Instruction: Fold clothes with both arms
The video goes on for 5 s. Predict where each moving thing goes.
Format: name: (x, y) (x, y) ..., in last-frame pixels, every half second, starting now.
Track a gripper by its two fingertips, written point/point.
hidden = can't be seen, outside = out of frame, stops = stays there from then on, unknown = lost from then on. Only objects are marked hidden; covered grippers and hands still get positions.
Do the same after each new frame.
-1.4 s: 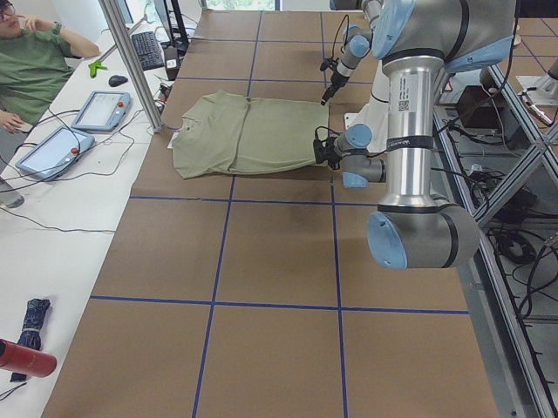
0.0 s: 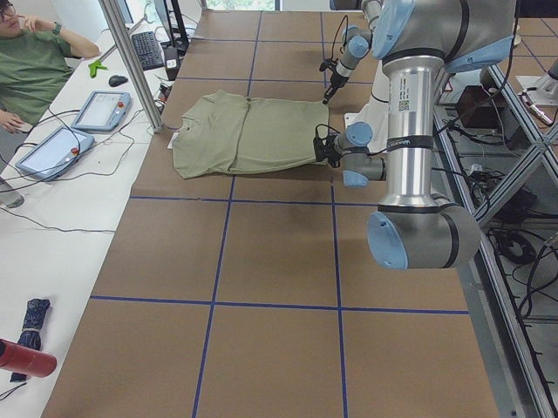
olive green shirt: (248, 135) (255, 137) (262, 138) (261, 141) (257, 142) stops
robot's left gripper: (325, 156)/(325, 155) (347, 119)/(346, 118) (338, 105)/(338, 104) (281, 124)/(281, 123) (242, 140)/(242, 139) (225, 163)/(225, 162) (225, 168)/(225, 168) (225, 168)/(225, 167) (228, 163)/(231, 156) (256, 155)/(260, 136) (277, 164)/(276, 147)
robot's right gripper: (323, 103)/(323, 103) (330, 73)/(331, 73) (324, 56)/(324, 56) (289, 67)/(289, 67) (255, 80)/(255, 80) (237, 93)/(237, 93) (234, 95)/(234, 94) (230, 91)/(230, 91) (228, 94)/(231, 87) (221, 81)/(224, 70) (220, 79)/(223, 68)

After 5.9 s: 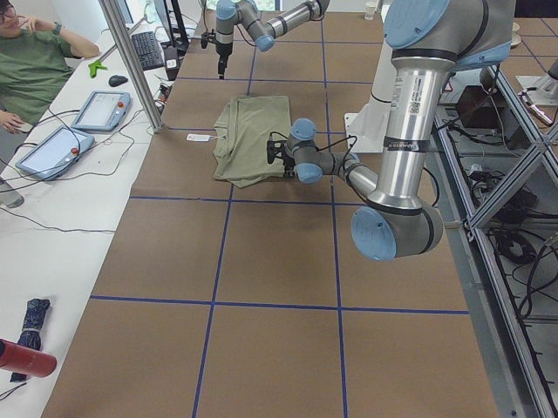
olive green shirt: (255, 141) (251, 143) (247, 145) (238, 151) (226, 159) (217, 165) stops
robot's left gripper: (285, 177)/(284, 165) (287, 175)/(287, 170) (272, 180)/(272, 179) (218, 196)/(218, 195) (168, 190)/(169, 190) (161, 182)/(169, 171) (164, 186)/(175, 168) stops
robot's right gripper: (221, 79)/(224, 68) (221, 79)/(224, 68) (221, 79)/(224, 69) (221, 79)/(224, 69) (221, 80)/(224, 69) (225, 99)/(232, 90) (238, 120)/(249, 114) (247, 127)/(256, 121) (249, 127)/(254, 124) stops

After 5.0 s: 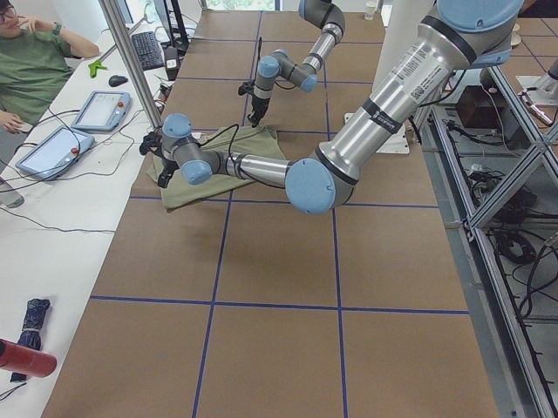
olive green shirt: (217, 165) (233, 155) (248, 146) (264, 136) stops
robot's right gripper: (252, 128)/(255, 127) (259, 119)/(260, 119) (293, 104)/(293, 104) (308, 105)/(309, 105) (306, 106)/(307, 102) (281, 111)/(284, 98) (264, 118)/(266, 103) (259, 121)/(261, 106) stops

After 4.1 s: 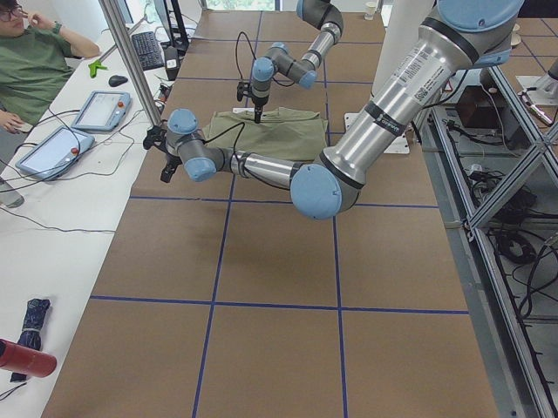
robot's right gripper: (256, 122)/(258, 107) (256, 122)/(258, 107) (256, 120)/(256, 105) (256, 114)/(255, 98) (258, 105)/(255, 89) (263, 108)/(263, 93) (279, 119)/(280, 103) (285, 118)/(286, 102) (287, 118)/(287, 102) (290, 109)/(289, 92) (293, 99)/(290, 83)

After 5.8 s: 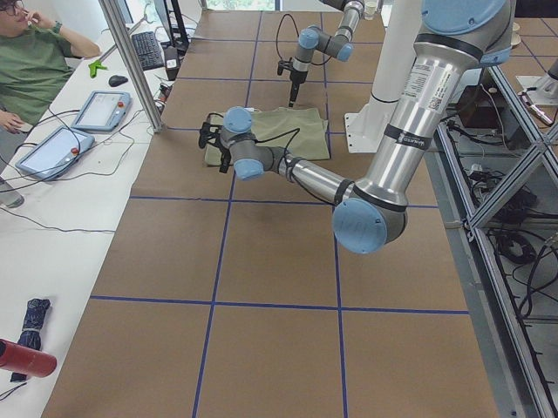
robot's left gripper: (224, 168)/(229, 147) (289, 152)/(285, 131) (314, 152)/(305, 135) (322, 160)/(313, 144) (329, 163)/(321, 147) (331, 161)/(322, 145) (330, 159)/(322, 144) (330, 159)/(322, 145) (329, 159)/(323, 147) (327, 155)/(324, 150) (325, 149)/(325, 149)
robot's right gripper: (289, 106)/(291, 97) (291, 96)/(297, 93) (293, 96)/(300, 94) (294, 96)/(301, 95) (294, 96)/(301, 95) (294, 96)/(301, 95) (294, 96)/(301, 95) (294, 96)/(301, 95) (294, 96)/(301, 95) (294, 97)/(301, 95) (297, 99)/(305, 98)

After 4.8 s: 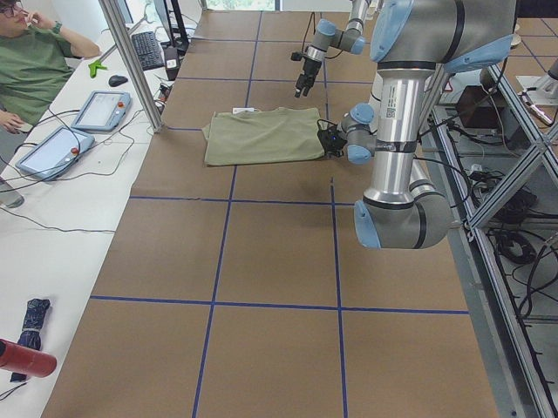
robot's left gripper: (325, 151)/(325, 151) (325, 145)/(325, 145) (325, 144)/(325, 144) (326, 144)/(325, 143) (326, 144)/(325, 143) (326, 144)/(325, 143) (326, 144)/(325, 143) (326, 144)/(325, 143) (327, 136)/(327, 135) (339, 105)/(339, 104) (320, 108)/(320, 108)
robot's right gripper: (295, 98)/(303, 96) (302, 105)/(311, 102) (307, 111)/(316, 108) (307, 114)/(316, 111) (307, 116)/(316, 112) (307, 118)/(314, 115) (307, 118)/(314, 115) (309, 118)/(312, 117) (310, 112)/(311, 112) (319, 83)/(320, 83) (305, 91)/(306, 91)

